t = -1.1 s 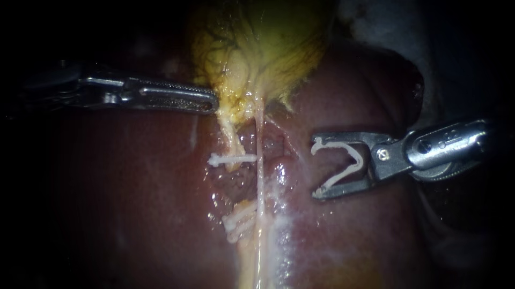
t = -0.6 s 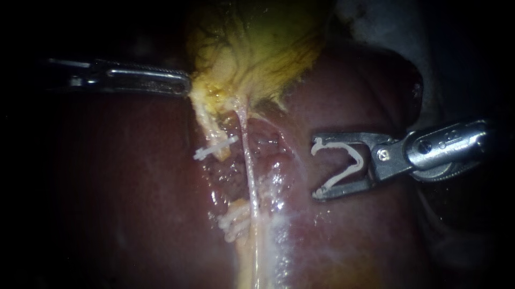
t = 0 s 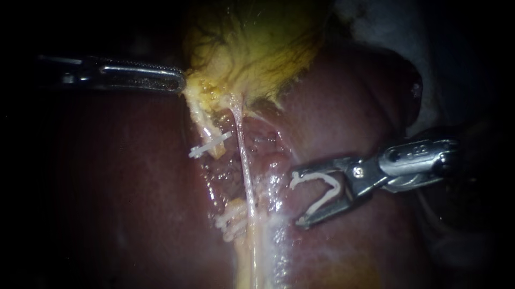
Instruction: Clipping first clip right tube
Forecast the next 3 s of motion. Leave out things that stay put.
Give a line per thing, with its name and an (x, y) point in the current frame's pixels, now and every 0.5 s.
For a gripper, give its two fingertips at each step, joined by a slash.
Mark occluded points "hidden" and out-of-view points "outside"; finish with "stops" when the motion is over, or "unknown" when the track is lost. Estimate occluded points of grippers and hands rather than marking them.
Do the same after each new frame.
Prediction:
white surgical clip: (319, 194) (288, 201) (257, 207) (249, 215) (246, 223) (245, 227) (246, 229)
right gripper: (291, 173)/(300, 226) (263, 184)/(272, 229) (234, 195)/(244, 231) (223, 204)/(235, 241) (216, 213)/(233, 251) (217, 221)/(234, 254) (218, 229)/(230, 248)

